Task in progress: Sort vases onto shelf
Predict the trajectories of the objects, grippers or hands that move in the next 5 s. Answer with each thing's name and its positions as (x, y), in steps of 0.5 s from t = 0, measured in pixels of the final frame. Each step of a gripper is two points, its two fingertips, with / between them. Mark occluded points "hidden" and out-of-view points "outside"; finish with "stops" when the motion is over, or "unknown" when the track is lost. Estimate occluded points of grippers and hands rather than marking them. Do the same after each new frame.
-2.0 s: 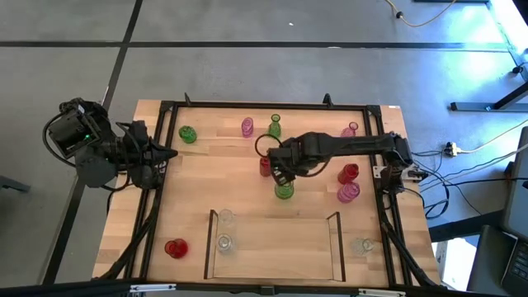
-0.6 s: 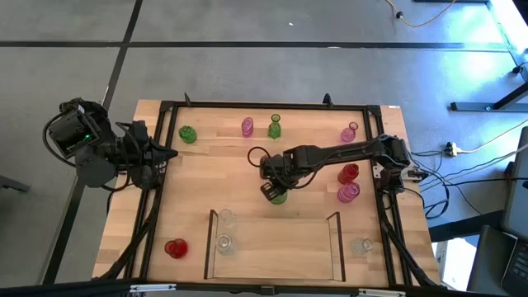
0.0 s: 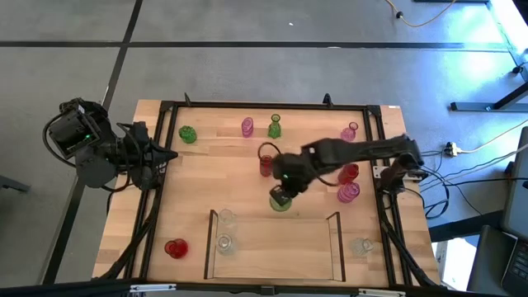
wide green glass vase: (280, 200) (305, 219) hidden hidden hidden (319, 266) stops
robot's right gripper: (287, 196)/(288, 196) (311, 217)/(312, 217) (314, 230)/(315, 230) (324, 254)/(324, 254) (322, 262)/(322, 262) (326, 264)/(327, 263) (324, 264)/(325, 263) (322, 264)/(324, 264) (320, 264)/(325, 261) (321, 264)/(326, 261) (325, 262)/(329, 259)

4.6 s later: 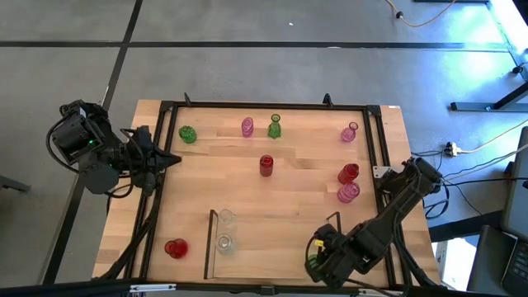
red cylindrical glass vase: (266, 166) (266, 166) (266, 166) (266, 166) (266, 166) (266, 166) (269, 167) (278, 184) (284, 241) (281, 262) (288, 267)
robot's right gripper: (321, 264)/(326, 261) (326, 261)/(331, 258) (297, 208)/(301, 205) (268, 140)/(272, 138) (266, 155)/(270, 152) (268, 159)/(272, 156) (270, 162)/(270, 161) (279, 173)/(279, 173) (295, 235)/(295, 235) (286, 258)/(286, 258) (292, 259)/(292, 259)

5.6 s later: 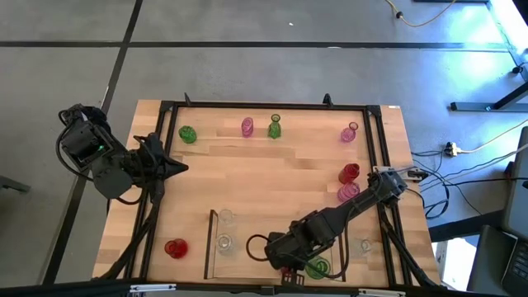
robot's left gripper: (189, 168)/(189, 168) (189, 168)/(189, 168) (189, 168)/(189, 168) (189, 168)/(189, 168) (189, 168)/(189, 168) (189, 169)/(189, 169) (194, 163)/(194, 163) (197, 160)/(197, 160) (196, 161)/(196, 161) (196, 165)/(196, 165) (194, 170)/(194, 170)
robot's right gripper: (290, 264)/(290, 264) (290, 265)/(290, 265) (290, 264)/(291, 262) (289, 265)/(290, 261) (291, 258)/(292, 254) (276, 178)/(279, 175) (266, 114)/(269, 113) (271, 117)/(274, 116) (277, 115)/(280, 115) (275, 118)/(279, 119) (277, 120)/(280, 122)

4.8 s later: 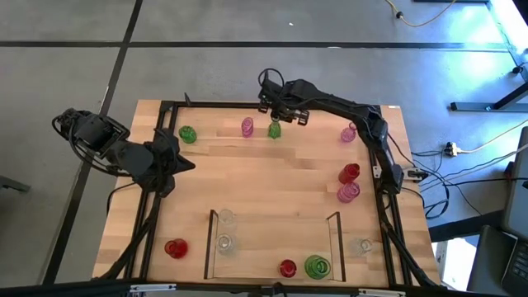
narrow-necked green glass vase: (275, 127) (274, 126) (273, 126) (274, 126) (274, 126) (273, 127) (272, 130) (275, 135) (277, 141) (287, 178) (295, 208)
robot's right gripper: (278, 118)/(281, 119) (275, 118)/(277, 120) (275, 119)/(277, 121) (277, 115)/(279, 117) (278, 113)/(280, 116) (276, 118)/(278, 120) (272, 124)/(274, 126) (270, 130)/(271, 130) (278, 142)/(278, 142) (297, 168)/(297, 168) (313, 214)/(313, 214)

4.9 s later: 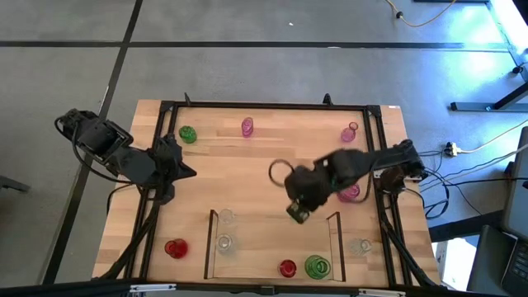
robot's left gripper: (197, 175)/(197, 175) (208, 187)/(208, 187) (211, 189)/(211, 189) stops
robot's right gripper: (306, 207)/(306, 207) (327, 230)/(327, 230) (319, 235)/(319, 235) (322, 242)/(322, 242) (321, 245)/(321, 245) stops

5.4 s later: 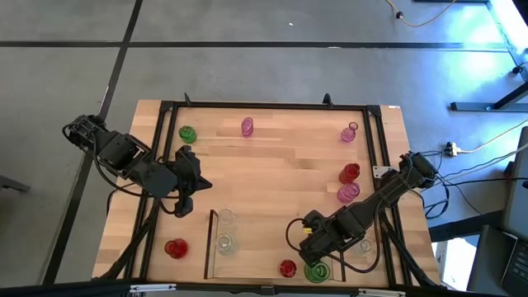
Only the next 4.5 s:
robot's left gripper: (212, 186)/(212, 186) (212, 186)/(212, 186) (213, 187)/(213, 187) (213, 187)/(213, 187) (213, 187)/(213, 187) (213, 187)/(213, 187) (213, 187)/(213, 187) (213, 186)/(213, 186) (218, 167)/(218, 167) (234, 125)/(234, 125)
robot's right gripper: (319, 245)/(319, 245) (318, 244)/(319, 244) (318, 244)/(319, 244) (319, 247)/(321, 245) (318, 247)/(321, 245) (320, 247)/(322, 245) (321, 245)/(323, 243) (320, 239)/(322, 237) (305, 199)/(307, 197) (318, 165)/(320, 163)

